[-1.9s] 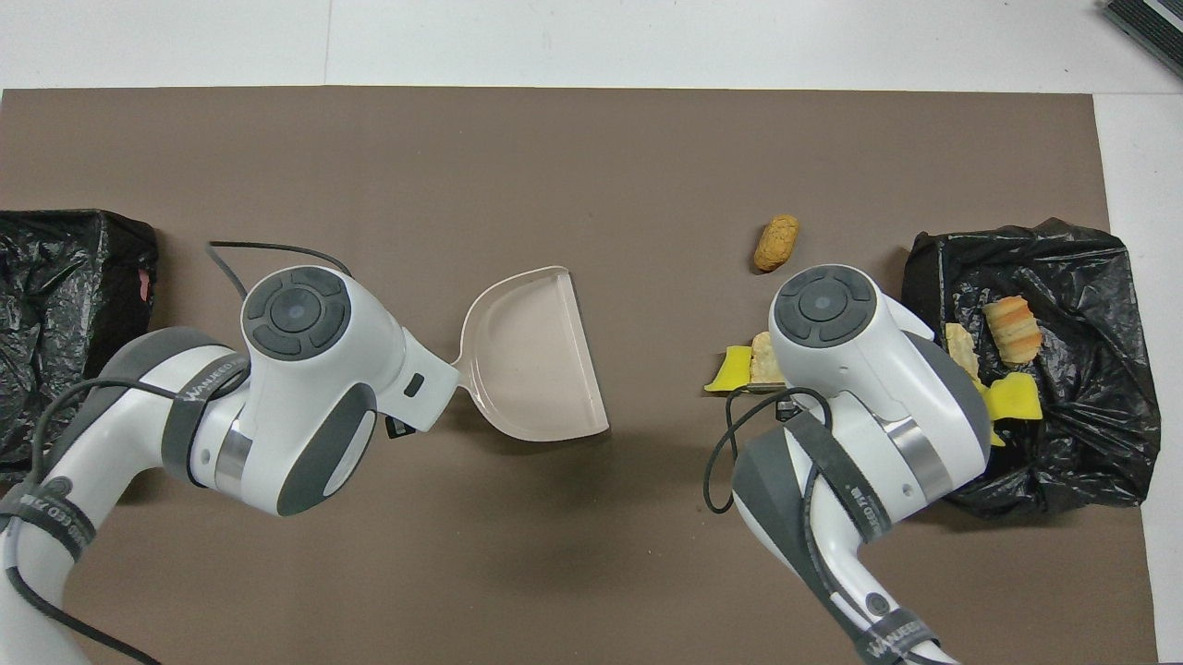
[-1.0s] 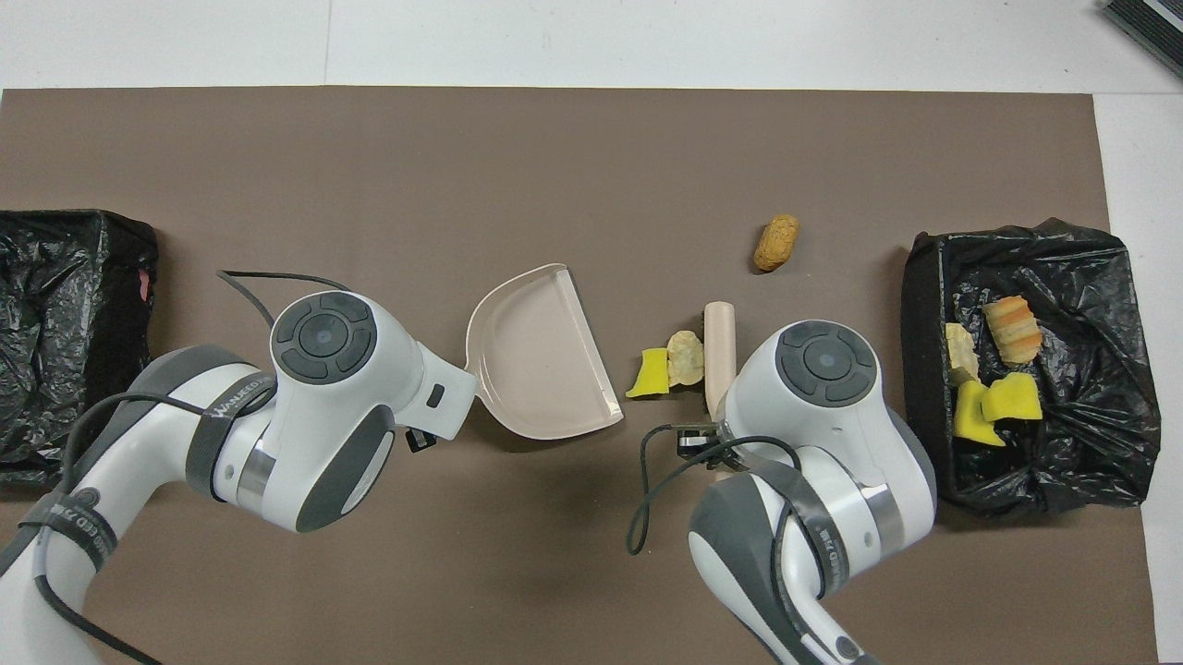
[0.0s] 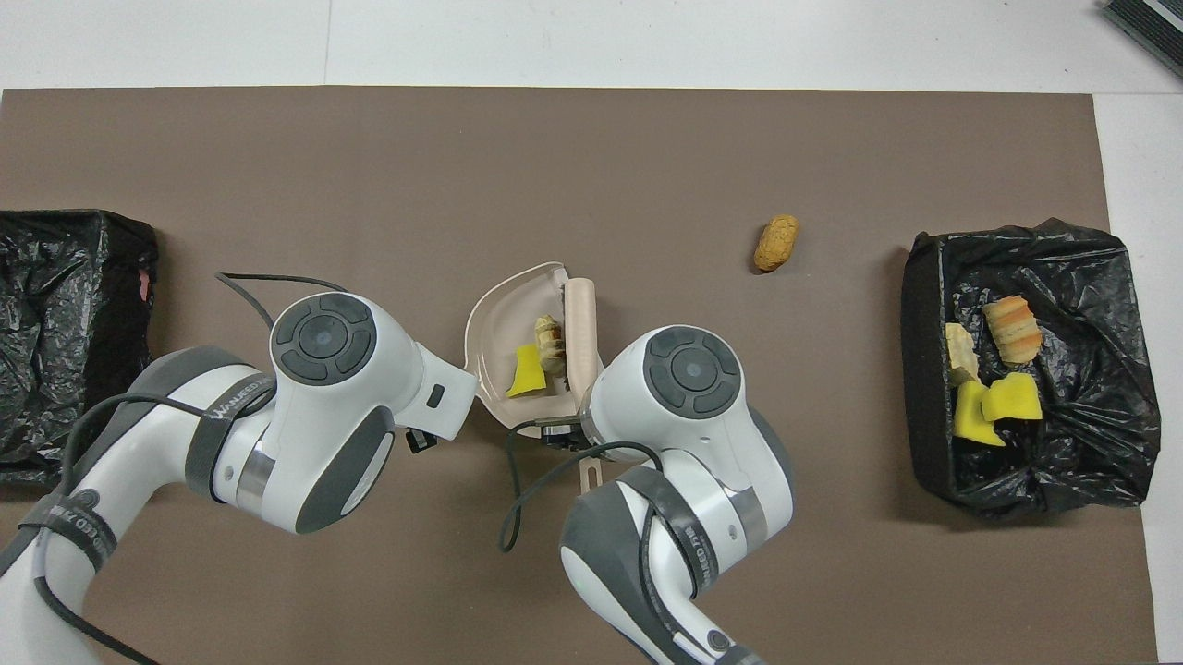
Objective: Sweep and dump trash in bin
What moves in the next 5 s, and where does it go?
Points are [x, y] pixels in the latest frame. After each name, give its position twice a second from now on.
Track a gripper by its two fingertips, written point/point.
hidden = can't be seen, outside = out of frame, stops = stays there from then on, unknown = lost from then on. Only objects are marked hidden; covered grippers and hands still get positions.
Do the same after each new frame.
beige dustpan: [523, 358] [522, 358] [519, 357] [519, 358] [519, 359] [519, 362] [517, 361] [489, 346] [386, 313] [181, 280] [36, 292]
beige hand brush: [584, 375] [655, 316] [774, 240] [836, 216] [775, 257] [648, 329] [587, 376] [588, 377] [608, 378] [570, 457] [538, 521]
yellow sponge scrap: [527, 371] [526, 371] [525, 371] [525, 371] [526, 373] [529, 381] [510, 383] [470, 373] [372, 347] [165, 321] hidden
pale ridged food scrap: [549, 344] [579, 331] [585, 326] [587, 325] [589, 326] [584, 332] [531, 341] [480, 331] [379, 299] [166, 269] hidden
brown oval nugget: [776, 242] [776, 242] [776, 242] [771, 247] [736, 269] [627, 335] [557, 383] [508, 380] [416, 346] [214, 312] hidden
robot's left gripper: [423, 411]/[414, 389] [422, 415]/[413, 392] [423, 422]/[412, 400] [431, 433]/[411, 397] [437, 439]/[418, 405] [432, 435]/[421, 416] [431, 435]/[420, 415] [411, 422]/[399, 403] [311, 398]/[297, 378] [76, 388]/[57, 370] outside
robot's right gripper: [597, 441]/[577, 441] [670, 387]/[652, 392] [801, 291]/[782, 297] [893, 262]/[875, 269] [800, 299]/[783, 306] [680, 384]/[663, 391] [607, 453]/[590, 460] [629, 436]/[611, 443] [644, 442]/[625, 448] [611, 519]/[591, 521] [545, 597]/[526, 597]

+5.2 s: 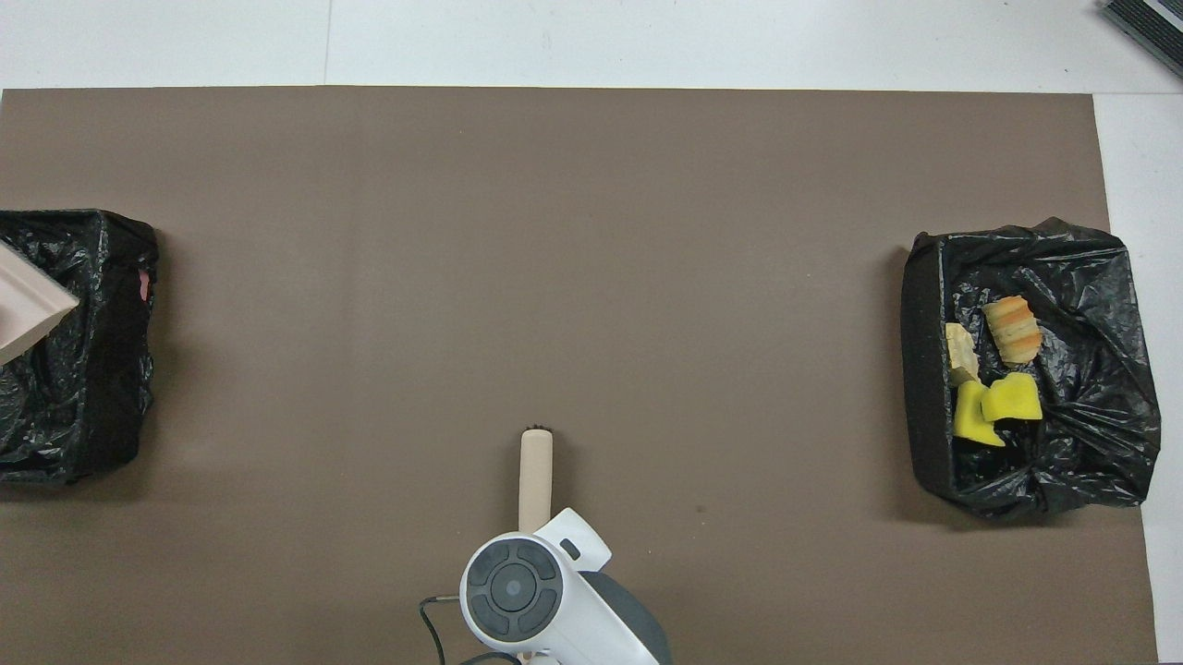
beige dustpan: [0, 307] hidden hidden hidden hidden hidden hidden [7, 270] [102, 246] [336, 233] [498, 224]
robot's left gripper: outside outside outside outside outside outside outside outside outside [278, 348]/[251, 335] [486, 330]/[463, 323]
robot's right gripper: [544, 600]/[524, 600] [549, 597]/[529, 598] [555, 591]/[522, 591] [595, 527]/[533, 517] [786, 465]/[708, 447] [940, 369]/[854, 345] [1037, 313]/[932, 297] [1038, 301]/[933, 285] [1057, 297]/[947, 281] [1066, 319]/[953, 301] [1067, 321]/[955, 302]

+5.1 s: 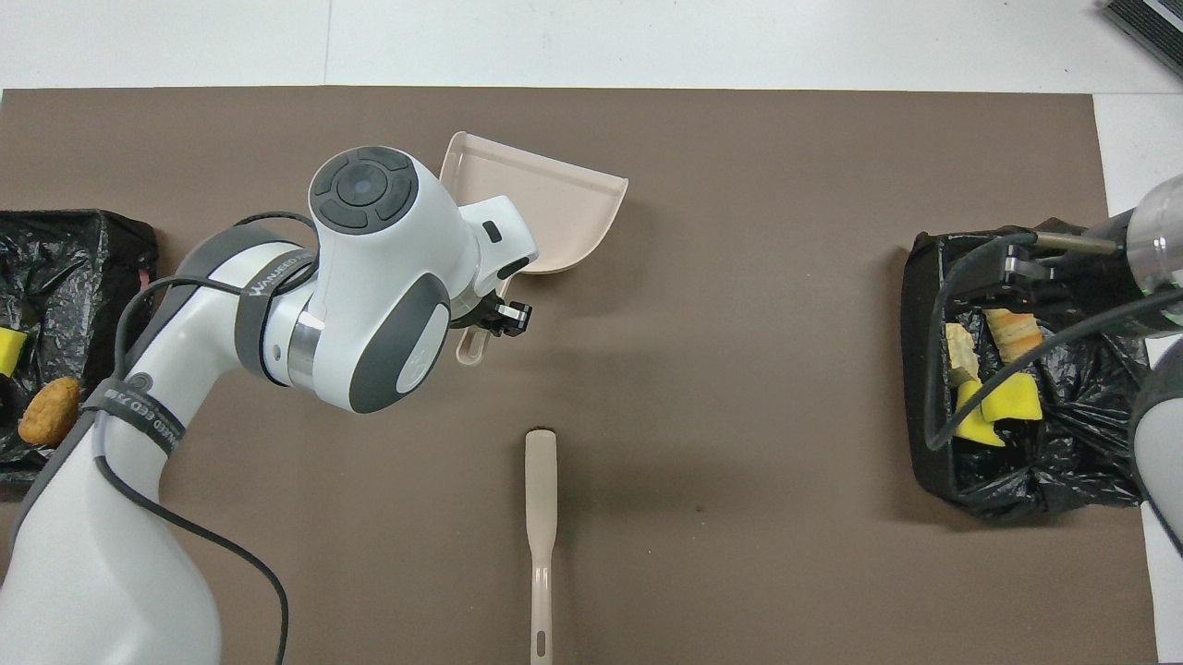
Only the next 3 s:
beige dustpan: [529, 220] [545, 245] [553, 260] stops
robot's left gripper: [499, 325]/[476, 319] [534, 346]/[511, 343] [556, 359]/[534, 358] [565, 340]/[508, 341] [433, 295]/[357, 300] [233, 303]/[142, 301] [112, 314]/[6, 317]

